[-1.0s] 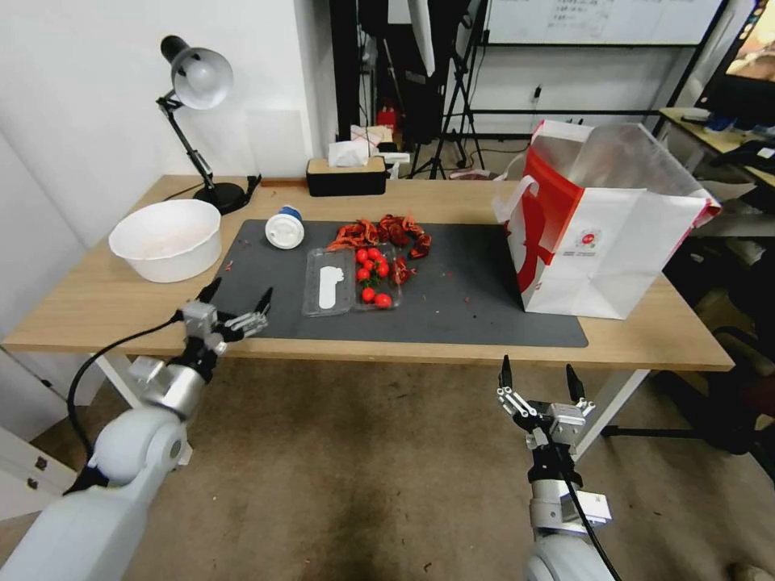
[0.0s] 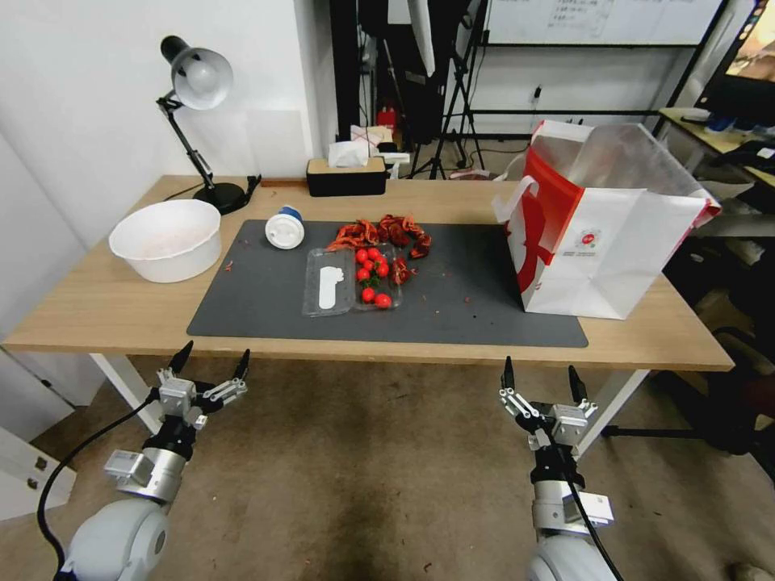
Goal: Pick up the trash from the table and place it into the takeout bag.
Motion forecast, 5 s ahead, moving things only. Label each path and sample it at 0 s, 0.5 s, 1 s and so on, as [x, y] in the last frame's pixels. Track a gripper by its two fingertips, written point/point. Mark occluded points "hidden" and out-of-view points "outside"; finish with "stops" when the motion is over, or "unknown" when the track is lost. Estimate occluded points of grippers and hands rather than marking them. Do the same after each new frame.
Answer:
blue paper cup with white lid: [286, 228] [286, 228] [286, 228] [286, 228] [286, 228] [286, 227] [300, 211] [324, 184] [348, 158] [441, 109] [559, 95]
robot's left gripper: [195, 342]/[249, 350] [217, 297]/[269, 308] [248, 253]/[294, 265] [255, 220]/[299, 227] [264, 213]/[305, 221] [263, 215]/[304, 223] [267, 218]/[308, 226] [267, 220]/[301, 227] [308, 176]/[335, 185] [417, 106]/[447, 118] [555, 97]/[591, 115]

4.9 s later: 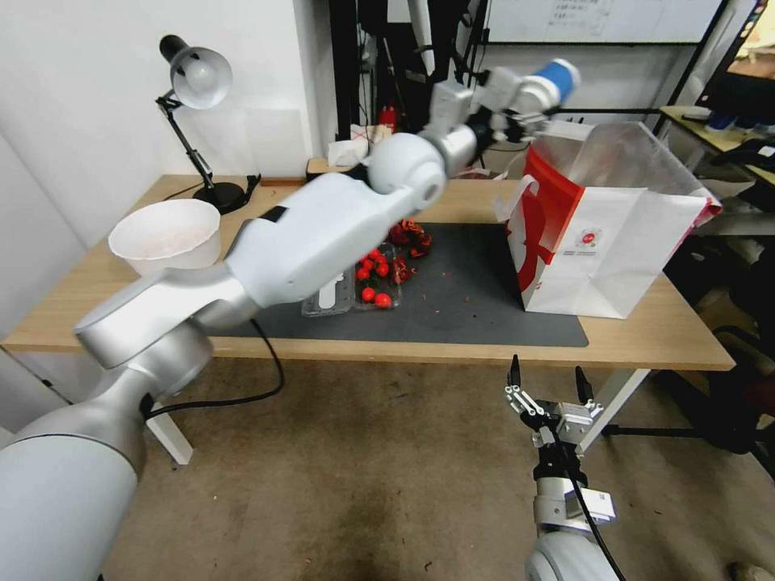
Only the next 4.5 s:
blue paper cup with white lid: [546, 88] [612, 122] hidden hidden hidden hidden hidden hidden hidden hidden
robot's left gripper: [533, 92]/[568, 109] [585, 124]/[621, 143] [551, 129]/[603, 157] [461, 128]/[509, 147] [361, 170]/[405, 183] [309, 206]/[353, 216] [269, 239]/[316, 247] [231, 272]/[282, 278] [201, 319]/[254, 324] [196, 338]/[250, 343]

